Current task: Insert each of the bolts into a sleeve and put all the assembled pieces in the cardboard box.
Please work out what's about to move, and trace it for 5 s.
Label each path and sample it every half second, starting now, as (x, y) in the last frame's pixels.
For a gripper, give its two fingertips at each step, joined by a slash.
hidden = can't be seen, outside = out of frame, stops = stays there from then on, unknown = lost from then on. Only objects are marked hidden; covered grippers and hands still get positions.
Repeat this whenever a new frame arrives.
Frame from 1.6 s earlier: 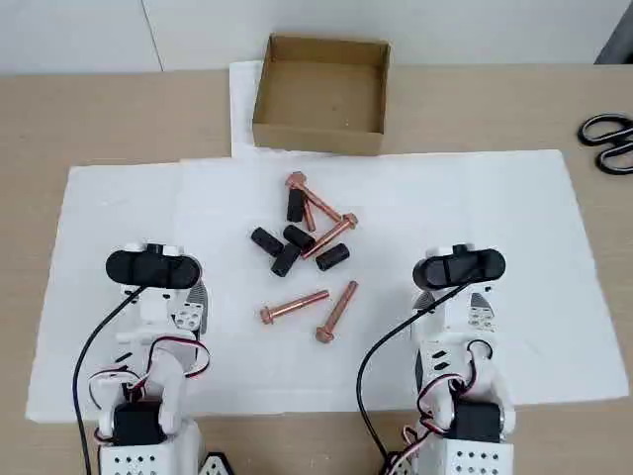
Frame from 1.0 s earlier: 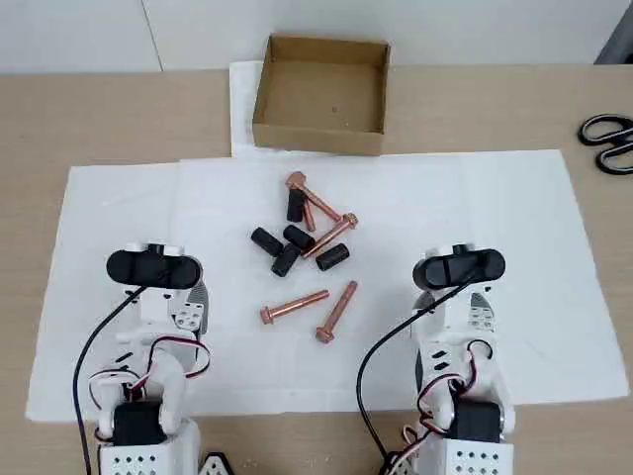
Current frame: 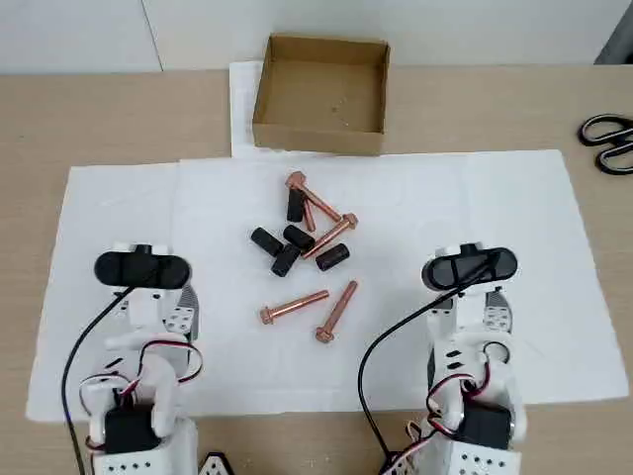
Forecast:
black sleeve: (332, 257) (332, 257) (332, 257) (332, 257) (332, 257) (332, 257) (333, 258) (349, 247) (415, 197) (448, 201) (460, 203)
left gripper: (175, 271)/(185, 271) (149, 262)/(160, 262) (129, 257)/(141, 256) (129, 265)/(141, 263) (131, 267)/(143, 265) (131, 267)/(143, 265) (131, 267)/(143, 265) (132, 262)/(145, 260) (163, 239)/(179, 241) (248, 251)/(269, 258) (269, 276)/(290, 291)
right gripper: (435, 270)/(445, 268) (437, 259)/(448, 257) (428, 245)/(440, 243) (378, 220)/(389, 224) (316, 243)/(336, 248) (319, 246)/(338, 261) (323, 247)/(341, 266) (341, 237)/(357, 251) (405, 189)/(426, 197) (437, 194)/(459, 200) (449, 196)/(471, 202)

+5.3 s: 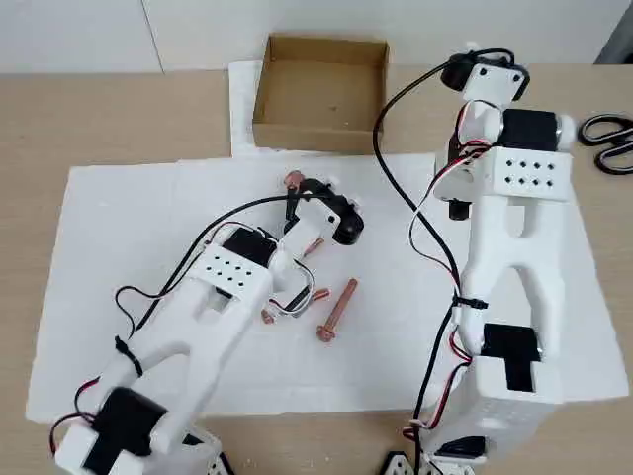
black sleeve: (460, 203) (460, 205) (460, 205) (461, 205) (462, 205) (453, 202) (444, 199) (436, 197) stops
copper bolt: (295, 306) (295, 306) (291, 291) (252, 262) (211, 265) (211, 263) stops
left gripper: (283, 290)/(301, 310) (287, 300)/(299, 323) (286, 287)/(293, 299) (234, 256)/(235, 271) (196, 258)/(198, 273) (194, 258)/(202, 267) (191, 258)/(207, 261) (189, 259)/(210, 256) (191, 263)/(209, 253) (192, 261)/(214, 246) (191, 267)/(227, 233)
right gripper: (449, 196)/(471, 202) (449, 198)/(471, 204) (449, 198)/(471, 204) (450, 198)/(472, 204) (451, 198)/(473, 204) (442, 196)/(464, 201) (433, 194)/(454, 198) (425, 192)/(447, 195) stops

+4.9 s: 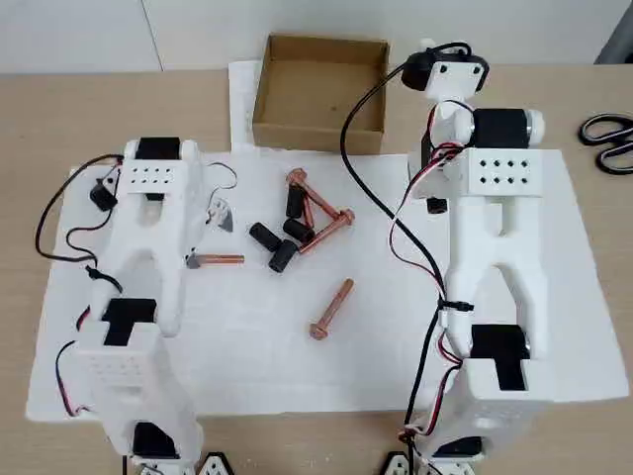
black sleeve: (436, 197) (436, 197) (436, 197) (436, 197) (436, 197) (436, 197) (436, 197) (436, 197) (436, 197) (463, 180) (492, 189)
copper bolt: (213, 259) (213, 259) (211, 257) (212, 276) (208, 253) (211, 256) (211, 256) (212, 255) (215, 256) (195, 218) (175, 177)
left gripper: (193, 265)/(229, 232) (185, 275)/(218, 238) (192, 269)/(216, 248) (204, 279)/(215, 272) (203, 253)/(216, 254) (204, 251)/(224, 258) (205, 245)/(225, 252) (207, 243)/(228, 249) (210, 244)/(226, 250) (189, 208)/(204, 211) (169, 166)/(184, 168)
right gripper: (425, 192)/(447, 195) (425, 192)/(447, 195) (425, 192)/(447, 195) (425, 192)/(447, 195) (425, 192)/(447, 195) (425, 192)/(447, 195) (425, 192)/(447, 195) (425, 192)/(447, 195) (425, 192)/(447, 195) (448, 177)/(477, 177) (471, 185)/(509, 180)

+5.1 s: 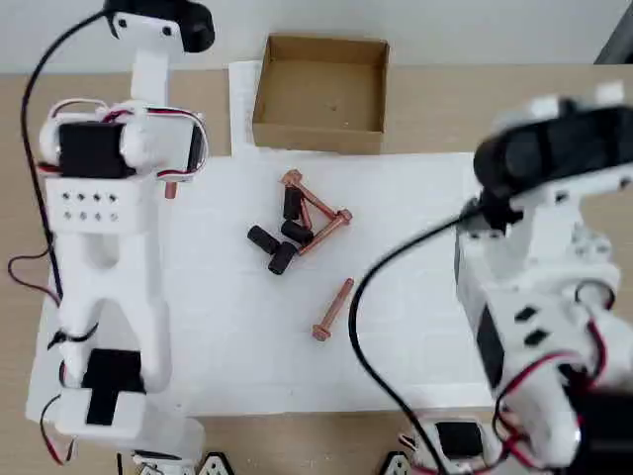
black sleeve: (497, 211) (445, 208) (358, 250) (354, 255) (354, 255) (333, 263) (323, 266) (321, 268) stops
copper bolt: (173, 168) (158, 119) (247, 129) (210, 142) (250, 172) (295, 200) (313, 206) (314, 201) (315, 201) (315, 207) (310, 221)
left gripper: (166, 155)/(182, 157) (149, 112)/(167, 112) (237, 124)/(256, 126) (198, 138)/(226, 142) (239, 169)/(263, 169) (287, 197)/(305, 199) (305, 203)/(322, 207) (307, 199)/(325, 201) (307, 198)/(326, 201) (306, 203)/(325, 206) (302, 216)/(321, 219)
right gripper: (475, 206)/(514, 198) (426, 203)/(461, 196) (343, 244)/(367, 233) (339, 248)/(362, 238) (339, 248)/(362, 238) (319, 262)/(338, 246) (310, 267)/(327, 250) (308, 269)/(326, 251) (306, 272)/(324, 254) stops

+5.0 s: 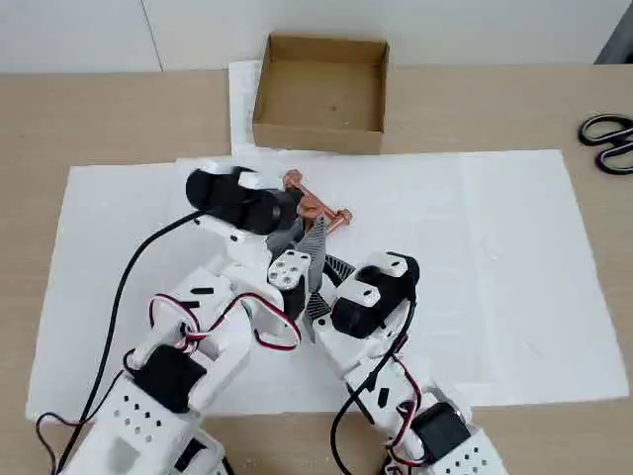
black sleeve: (318, 271) (318, 271) (317, 271) (319, 274) (364, 253) (387, 184) hidden hidden hidden hidden hidden
copper bolt: (310, 221) (313, 243) (315, 258) (318, 268) (365, 249) (388, 179) hidden hidden hidden hidden hidden
open cardboard box: (321, 95) (321, 95) (321, 95) (321, 95) (321, 95) (321, 95) (321, 95) (321, 95) (323, 93) (341, 83) (344, 86)
left gripper: (302, 216)/(321, 219) (305, 239)/(324, 243) (303, 251)/(331, 263) (235, 225)/(276, 233) (126, 233)/(166, 224) (115, 254)/(154, 243) (119, 263)/(158, 253) (121, 266)/(159, 256) (123, 271)/(161, 262) stops
right gripper: (305, 273)/(324, 255) (305, 273)/(324, 255) (305, 273)/(324, 255) (305, 273)/(327, 257) (351, 248)/(376, 238) (368, 167)/(396, 155) (352, 104)/(375, 97) (349, 86)/(369, 81) (354, 92)/(387, 80) (347, 72)/(389, 56) (327, 79)/(365, 64)

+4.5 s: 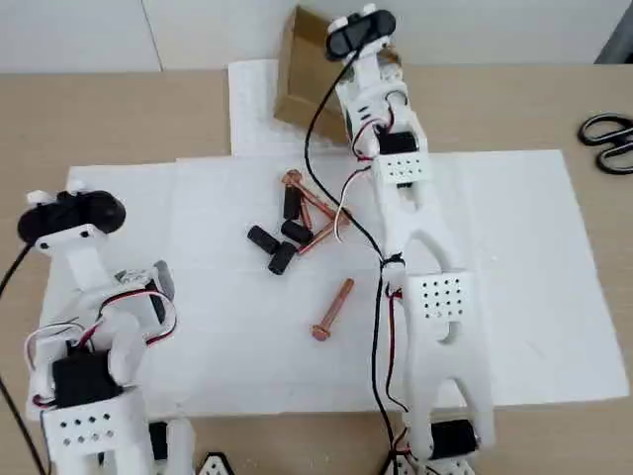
black sleeve: hidden hidden hidden (387, 108) (389, 105) (383, 106) (360, 103) (357, 101) (365, 102) stops
copper bolt: hidden hidden hidden (386, 101) (388, 99) (382, 100) (358, 97) (354, 96) (362, 96) stops
open cardboard box: (341, 83) (344, 86) (347, 88) (349, 91) (350, 92) (346, 92) (322, 91) (319, 91) (326, 92) (322, 99) (322, 99)
small white paper sheet: (288, 119) (288, 119) (288, 119) (288, 119) (288, 119) (282, 119) (253, 119) (235, 120) stops
left gripper: (123, 271)/(161, 262) (123, 271)/(161, 262) (123, 272)/(161, 262) (123, 272)/(161, 262) (123, 272)/(161, 262) (123, 272)/(161, 262) (124, 274)/(162, 265) (128, 279)/(165, 270) (124, 274)/(162, 265) (110, 258)/(151, 247) (117, 271)/(157, 262)
right gripper: (347, 72)/(389, 56) (327, 79)/(365, 64) (307, 85)/(341, 72) (287, 91)/(318, 80) (289, 95)/(319, 84) (287, 94)/(318, 82) (266, 98)/(296, 85) (264, 97)/(294, 84) (275, 85)/(307, 73) (290, 73)/(333, 58) (338, 134)/(387, 117)

